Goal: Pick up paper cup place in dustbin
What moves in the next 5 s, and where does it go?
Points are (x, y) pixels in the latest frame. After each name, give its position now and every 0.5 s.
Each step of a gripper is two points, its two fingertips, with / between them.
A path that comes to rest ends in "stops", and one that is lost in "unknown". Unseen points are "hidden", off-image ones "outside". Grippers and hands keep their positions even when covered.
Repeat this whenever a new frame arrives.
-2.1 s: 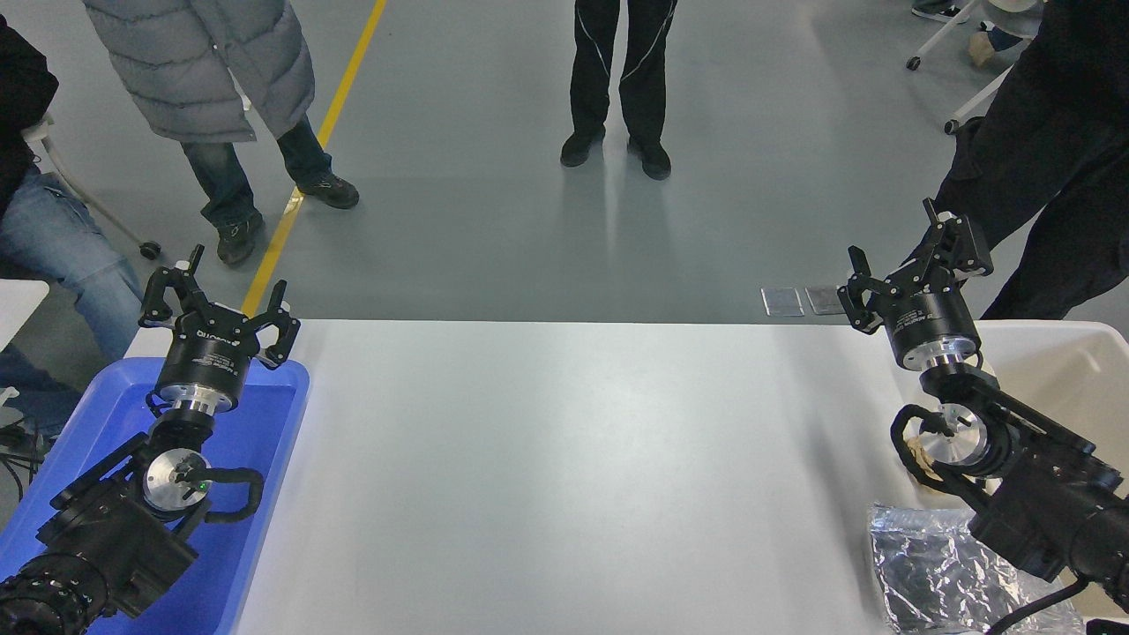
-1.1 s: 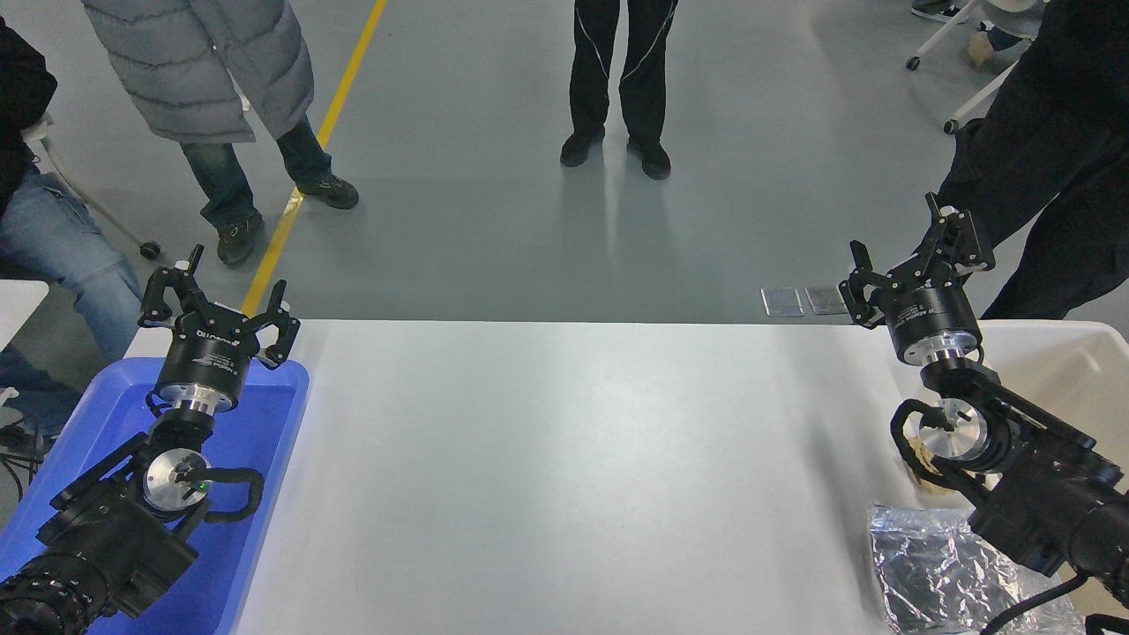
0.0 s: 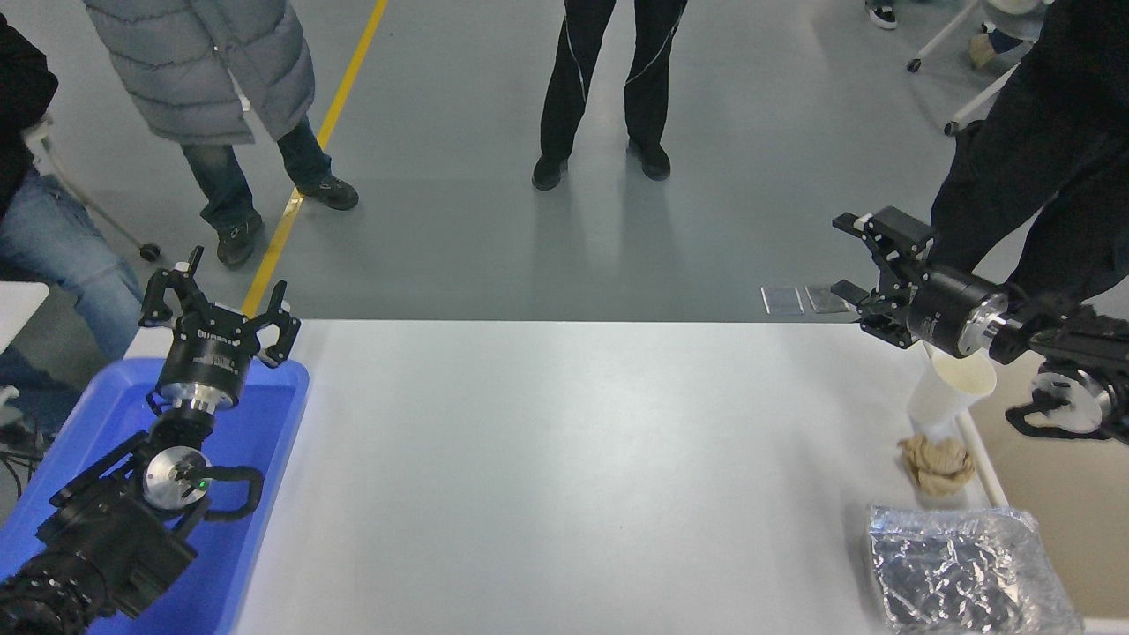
robot's right gripper: (830, 224)/(827, 287) (831, 311)/(890, 347) (876, 210)/(965, 238) (975, 214)/(1099, 226) (960, 205)/(1089, 216) (905, 270)/(1018, 286) (935, 318)/(1032, 340) (950, 334)/(1034, 358) (962, 350)/(1040, 376) (970, 368)/(1040, 397) (973, 386)/(1003, 399)

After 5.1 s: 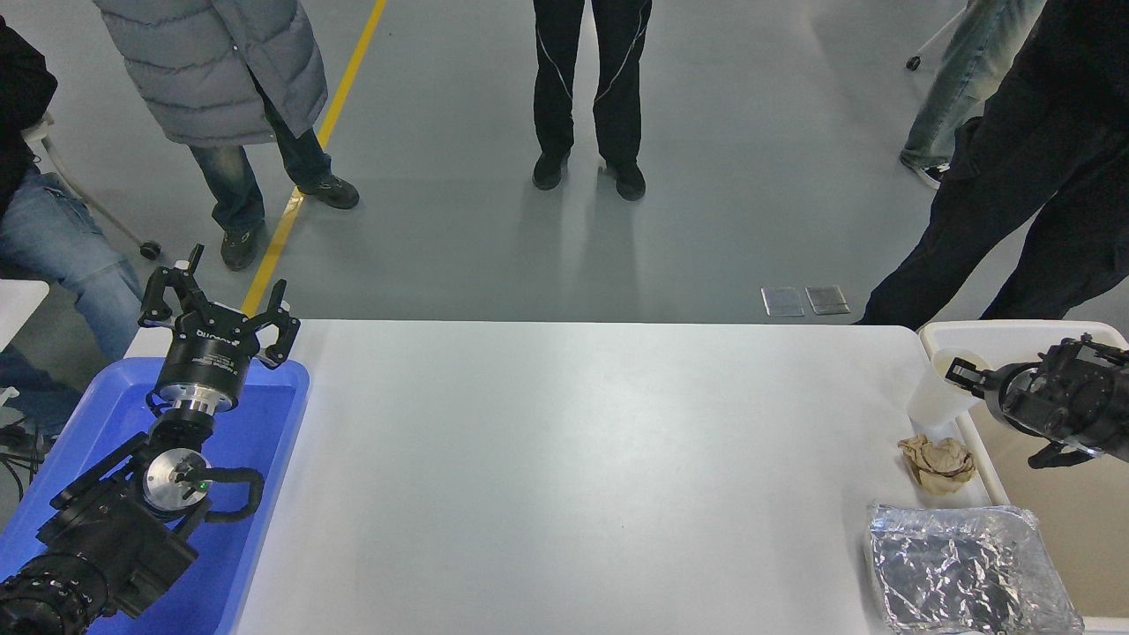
white paper cup: (947, 388) (942, 393) (939, 387) (929, 382) (924, 336) (944, 239) hidden hidden hidden (1113, 448) hidden
robot's right gripper: (981, 393)/(989, 397) (968, 410)/(968, 410) (970, 391)/(970, 391) (966, 394)/(966, 394) (961, 340)/(961, 340) (1000, 242)/(1000, 242) (1121, 272)/(1121, 272) outside outside outside outside

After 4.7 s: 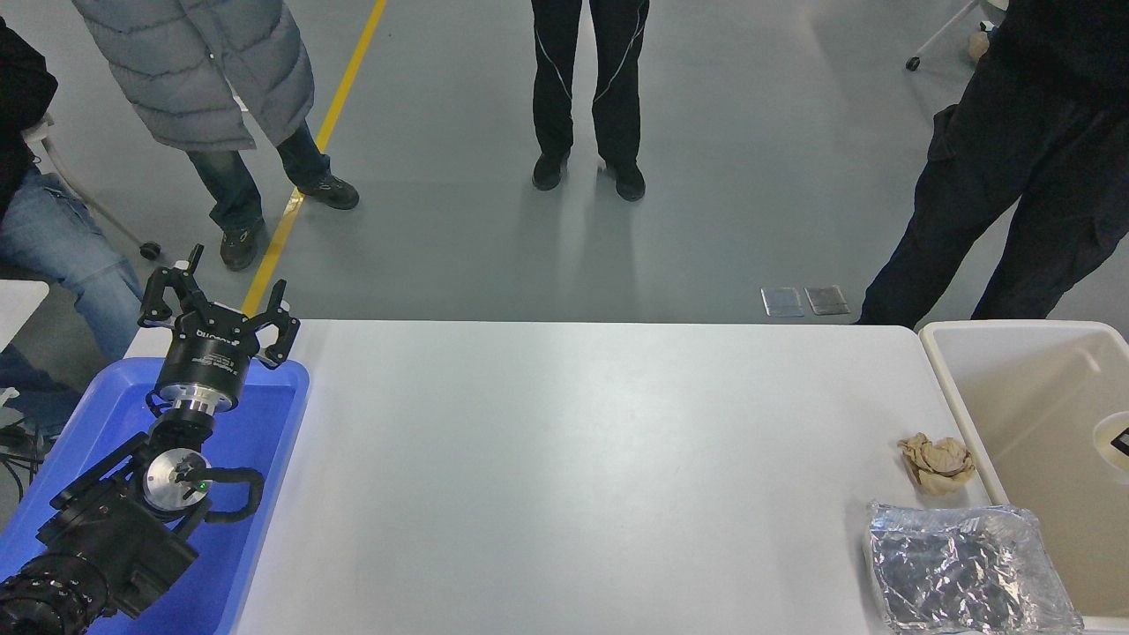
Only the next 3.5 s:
robot's right gripper: outside outside (1107, 402)/outside (1019, 352)/(1102, 398) (923, 246)/(1017, 280) (812, 249)/(913, 256) (785, 266)/(885, 266) unknown

